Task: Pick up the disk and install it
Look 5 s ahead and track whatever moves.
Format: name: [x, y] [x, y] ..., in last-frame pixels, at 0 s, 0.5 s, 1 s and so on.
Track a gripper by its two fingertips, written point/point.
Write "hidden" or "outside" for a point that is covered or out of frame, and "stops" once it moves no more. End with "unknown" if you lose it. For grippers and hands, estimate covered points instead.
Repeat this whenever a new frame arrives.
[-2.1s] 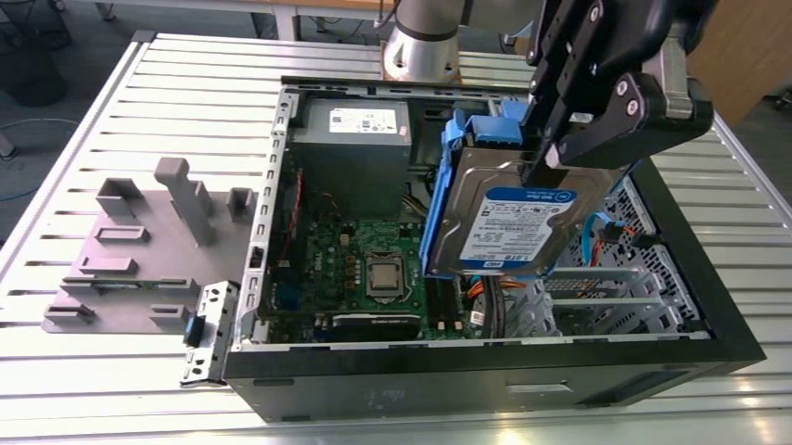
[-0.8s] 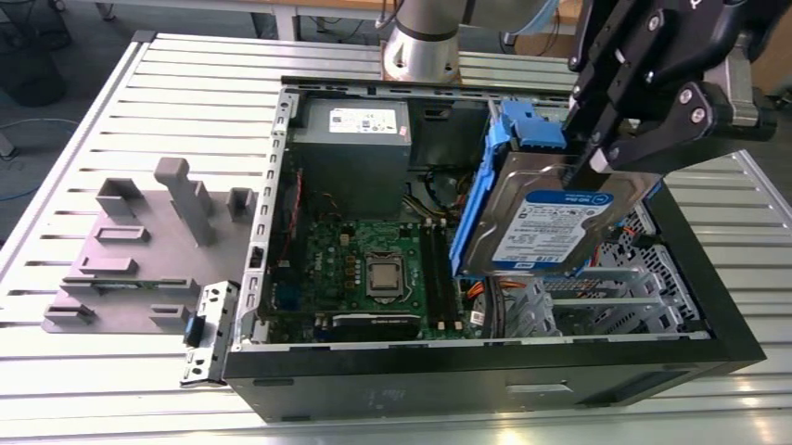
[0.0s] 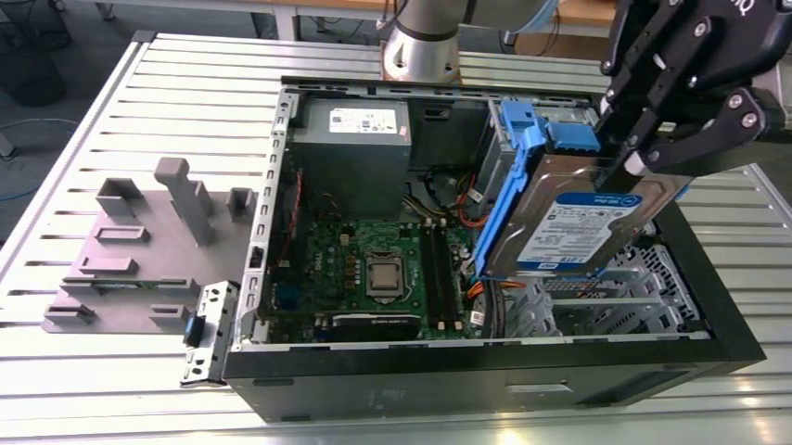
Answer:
hard disk in blue caddy: [580, 208] [598, 209] [615, 210] [629, 211] [640, 213] [645, 214] [650, 216] [655, 218] stops
black two-finger gripper: [610, 190]/[598, 162] [631, 193]/[618, 164] [653, 195]/[639, 167] [671, 198]/[656, 169] [684, 200]/[668, 172] [690, 203]/[674, 174] [694, 205]/[678, 177] [699, 206]/[683, 178] stops

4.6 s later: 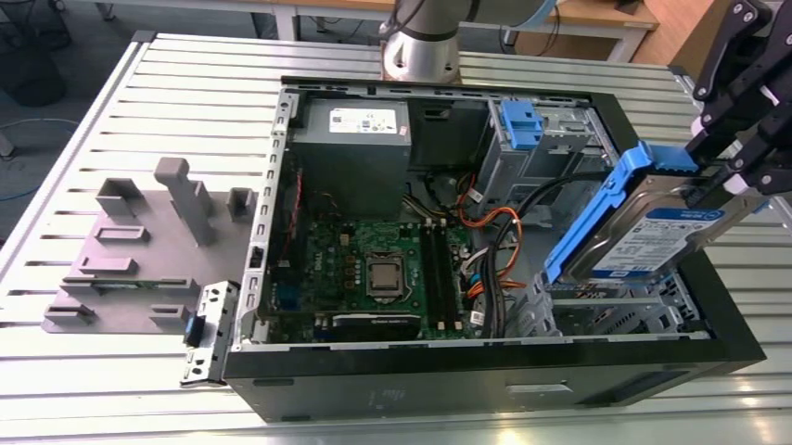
hard disk in blue caddy: [656, 219] [656, 220] [655, 222] [654, 223] [654, 225] [652, 226] [652, 228] [648, 230] [645, 233] [640, 238] [634, 243]
black two-finger gripper: [700, 209]/[684, 180] [700, 210]/[684, 182] [699, 212]/[683, 184] [698, 213]/[682, 186] [697, 216]/[681, 189] [695, 218]/[679, 191] [694, 219]/[677, 192] [690, 222]/[674, 196] [686, 226]/[670, 199] [679, 232]/[664, 206] [671, 239]/[657, 213]

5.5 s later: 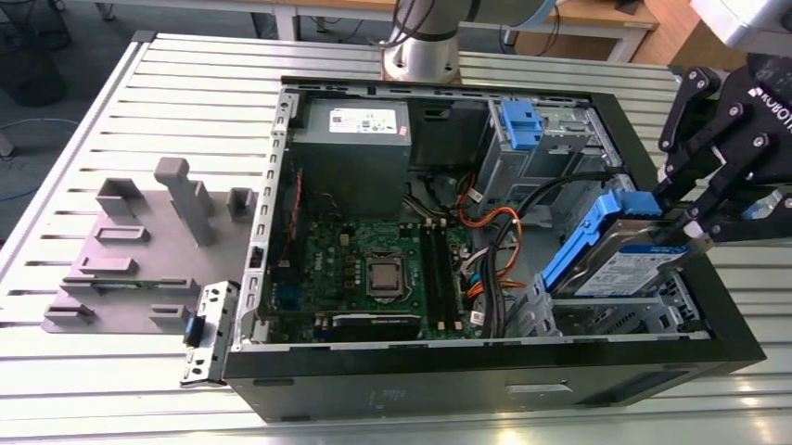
hard disk in blue caddy: [629, 248] [623, 253] [618, 258] [614, 262] [609, 265] [604, 269] [600, 274] [596, 278] [592, 281] stops
black two-finger gripper: [665, 245]/[650, 219] [657, 252]/[644, 226] [651, 258]/[637, 232] [645, 263]/[631, 239] [639, 269]/[625, 245] [632, 275]/[620, 251] [626, 281]/[615, 256] [621, 286]/[610, 261] [617, 290]/[606, 266] stops

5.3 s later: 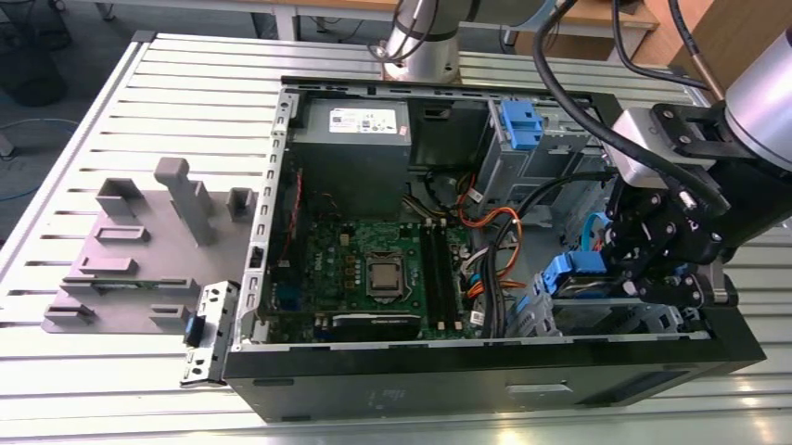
hard disk in blue caddy: [588, 284] [586, 286] [579, 297] stops
black two-finger gripper: [611, 295]/[600, 272] [612, 296]/[600, 271] [612, 298]/[597, 263] [613, 297]/[596, 261] [613, 296]/[596, 261] [614, 295]/[598, 259] [617, 293]/[601, 256] stops

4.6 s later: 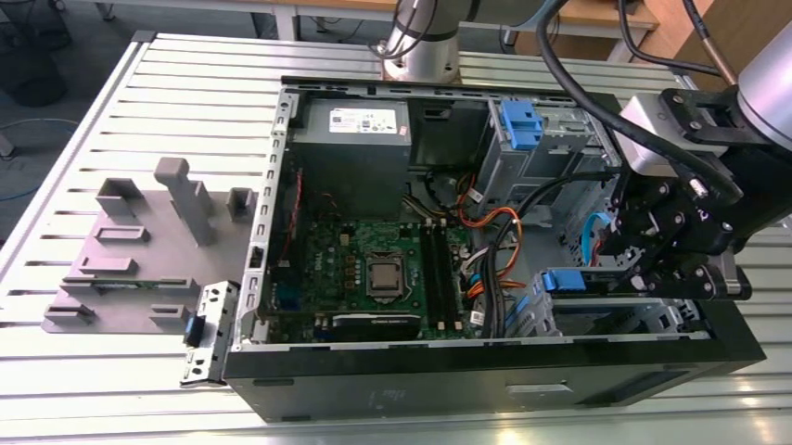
black two-finger gripper: [619, 292]/[601, 255] [620, 290]/[603, 253] [620, 287]/[604, 250] [621, 281]/[605, 245] [622, 276]/[606, 240] [623, 266]/[607, 231] [624, 257]/[608, 222] stops

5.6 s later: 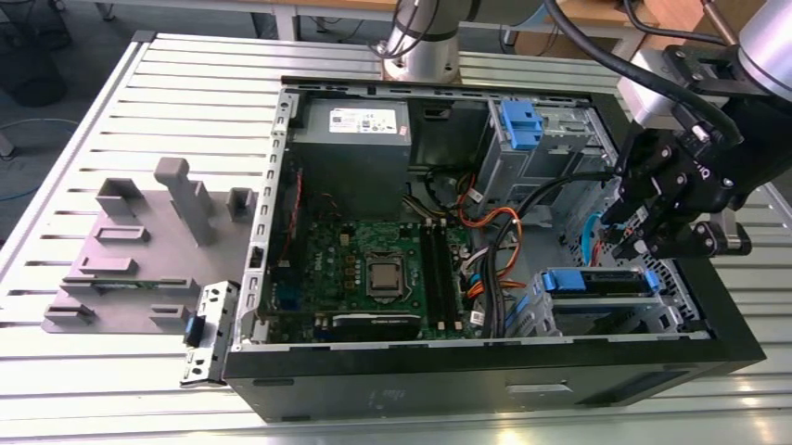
black two-finger gripper: [621, 258]/[605, 224] [617, 252]/[608, 232] [614, 250]/[611, 239] [615, 255]/[612, 243] [616, 260]/[613, 248] [618, 265]/[614, 252] [615, 268]/[611, 256] [612, 271]/[609, 259] [611, 273]/[607, 260] stops

